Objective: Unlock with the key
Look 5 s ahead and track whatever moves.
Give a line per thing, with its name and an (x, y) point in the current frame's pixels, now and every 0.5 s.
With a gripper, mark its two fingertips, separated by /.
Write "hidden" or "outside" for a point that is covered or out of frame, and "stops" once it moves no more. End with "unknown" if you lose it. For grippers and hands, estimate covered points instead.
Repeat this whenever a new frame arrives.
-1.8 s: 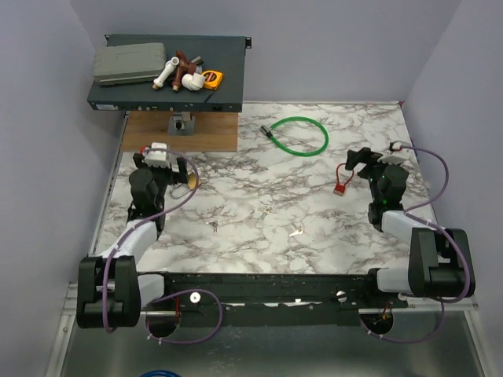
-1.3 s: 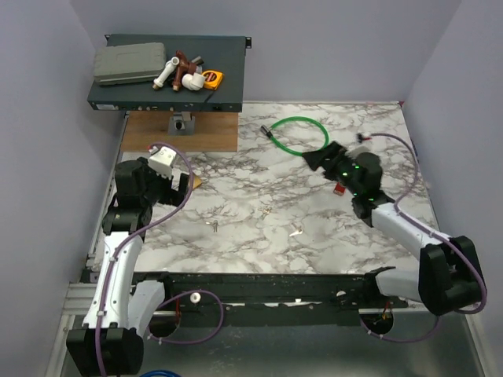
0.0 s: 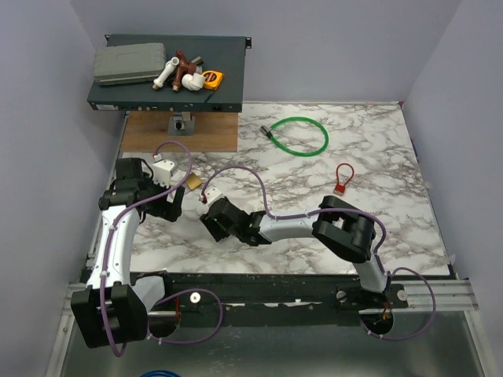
small dark keys on ring: hidden hidden (215, 225) hidden hidden hidden hidden (218, 227) (219, 230) (221, 228) (230, 218)
robot's left gripper: (156, 202)/(181, 212) (157, 200)/(180, 210) (176, 201)/(195, 218) (199, 210)/(207, 236) (204, 206)/(214, 234) (216, 205)/(223, 232) (220, 216)/(222, 234) (220, 223)/(220, 236) (219, 229)/(219, 230) (222, 225)/(222, 225) (231, 213)/(231, 214)
robot's right gripper: (211, 229)/(222, 219) (215, 225)/(215, 225) (225, 230)/(225, 230) (230, 231)/(230, 231) (228, 222)/(228, 222) (224, 223)/(224, 223) (220, 223)/(220, 223) (220, 228)/(220, 228) (219, 230)/(219, 230) (218, 226)/(227, 213) (236, 216)/(241, 204)

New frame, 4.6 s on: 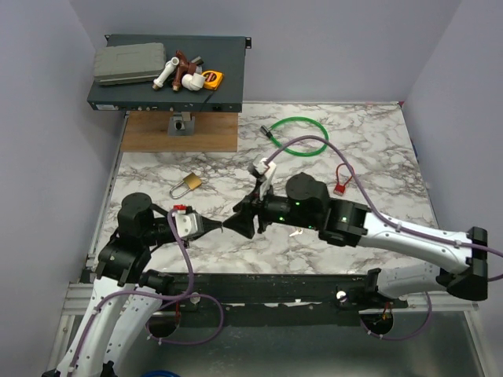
small dark keys on ring: (222, 228) (232, 217) (232, 218) (231, 220) (230, 220) (230, 220) (231, 219) (231, 219) (229, 223) (229, 226) (229, 229)
robot's left gripper: (223, 224)/(223, 225) (231, 212)/(231, 212) (231, 210)/(231, 211) (231, 212)/(231, 212) (231, 212)/(231, 213) (231, 215)/(231, 216) (232, 214)/(232, 215) (232, 213)/(232, 214) (231, 215)/(231, 216) (230, 211)/(231, 219) (231, 221)/(231, 224)
robot's right gripper: (223, 223)/(232, 210) (234, 217)/(239, 205) (231, 213)/(232, 208) (229, 212)/(229, 212) (224, 211)/(224, 211) (220, 217)/(222, 210) (240, 226)/(242, 216) (230, 224)/(231, 216) (229, 219)/(229, 219) stops

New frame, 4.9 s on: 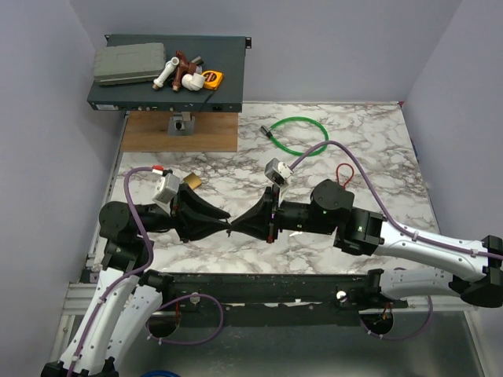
small dark keys on ring: (229, 229) (231, 229) (231, 227) (232, 220) (236, 215) (237, 214) (236, 215) (234, 216) (233, 218) (233, 220) (233, 223)
robot's left gripper: (231, 216)/(231, 223) (232, 224)/(232, 227) (232, 221)/(232, 222) (231, 213)/(231, 213) (229, 206)/(230, 211) (229, 205)/(232, 219) (230, 208)/(234, 227) (234, 216)/(235, 228) (235, 223)/(235, 225) (232, 226)/(233, 227) (230, 226)/(230, 227)
robot's right gripper: (231, 222)/(231, 222) (232, 221)/(232, 221) (232, 219)/(232, 219) (234, 212)/(234, 212) (238, 209)/(238, 209) (239, 208)/(239, 208) (238, 211)/(238, 211) (234, 212)/(234, 212) (233, 211)/(233, 211) (237, 212)/(237, 212) (239, 217)/(239, 217)

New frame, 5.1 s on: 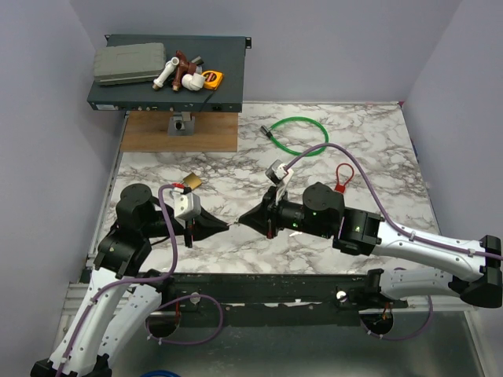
small dark keys on ring: (233, 224) (233, 225) (233, 227) (230, 229) (229, 232) (232, 233) (238, 232) (237, 231) (235, 231) (231, 235) (224, 239)
robot's right gripper: (239, 219)/(239, 219) (237, 223)/(237, 223) (240, 223)/(246, 213) (230, 228)/(234, 222) (229, 229)/(230, 228) (235, 228)/(235, 227) (236, 225)/(237, 225) (234, 222)/(234, 222) (230, 222)/(230, 222) (230, 222)/(232, 218) (246, 194)/(254, 189)

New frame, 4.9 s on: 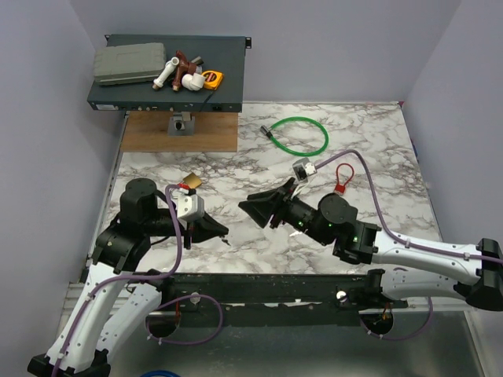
red cable padlock: (343, 179) (343, 179) hidden (343, 179) (329, 179) (277, 192) (277, 192) (277, 192) (277, 192) (268, 206) (266, 210)
green cable lock: (296, 137) (296, 137) (296, 137) (296, 137) (296, 137) (296, 137) (296, 137) (298, 145) (300, 156) (285, 183) (284, 185)
small silver keys: hidden (266, 211) (266, 211) (266, 211) (266, 211) (266, 211) (266, 211) (266, 211) (266, 211) (265, 218) (264, 222)
robot's right gripper: (240, 201)/(248, 195) (286, 163)/(296, 164) (315, 166)/(331, 173) (334, 169)/(349, 176) (317, 171)/(319, 172) (258, 183)/(260, 183) (250, 168)/(259, 167) (272, 137)/(281, 138) (276, 147)/(279, 148) (260, 183)/(263, 183) (236, 164)/(247, 162)

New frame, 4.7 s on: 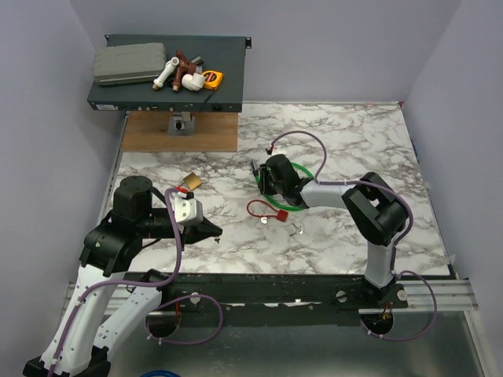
brass padlock: (186, 185) (186, 185) hidden hidden hidden (216, 204) stops
robot's right gripper: (259, 184)/(266, 183) (208, 172)/(219, 168) (181, 183)/(197, 173) (186, 188)/(201, 178) (210, 198)/(223, 190) (232, 206)/(247, 199) (252, 214)/(260, 201) (240, 232)/(238, 214) (229, 232)/(226, 219) (222, 234)/(219, 224) (219, 233)/(218, 228)

